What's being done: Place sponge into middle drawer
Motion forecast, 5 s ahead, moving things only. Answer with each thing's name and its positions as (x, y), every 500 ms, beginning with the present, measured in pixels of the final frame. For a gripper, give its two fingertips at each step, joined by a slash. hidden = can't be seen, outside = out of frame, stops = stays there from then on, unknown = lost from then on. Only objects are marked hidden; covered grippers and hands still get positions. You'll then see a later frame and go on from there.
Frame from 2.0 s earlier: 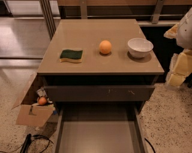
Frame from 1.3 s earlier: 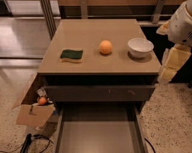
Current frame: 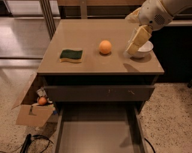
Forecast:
robot gripper: (127, 56)/(126, 19) (103, 51)/(101, 14) (86, 49)/(84, 14) (75, 51)/(76, 19) (73, 56)/(76, 26) (72, 60)/(76, 33) (71, 63)/(76, 37) (71, 64)/(75, 40) (71, 60)/(74, 50) stops

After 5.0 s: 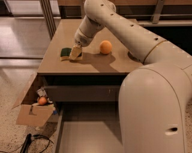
green and yellow sponge: (71, 54) (79, 52) (86, 50) (95, 52) (106, 59) (109, 72) (111, 80) (108, 93) (102, 114) (98, 127) (97, 126)
robot gripper: (71, 59)/(74, 51) (78, 57)/(82, 48) (86, 56)/(89, 46) (94, 57)/(98, 46) (106, 65)/(109, 52) (108, 80)/(114, 63) (111, 88)/(117, 71) (107, 102)/(112, 85) (100, 123)/(106, 107) (96, 136)/(101, 120) (96, 134)/(101, 120)

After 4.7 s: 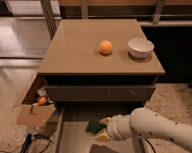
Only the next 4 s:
green and yellow sponge: (97, 129) (98, 125) (96, 122) (95, 121) (95, 123) (96, 124) stops
robot gripper: (95, 137)/(100, 122) (96, 132)/(101, 119) (95, 129)/(99, 117) (93, 128)/(97, 116) (93, 128)/(97, 118) (95, 130)/(99, 120) (94, 130)/(99, 120) (94, 132)/(100, 118) (94, 139)/(105, 114)

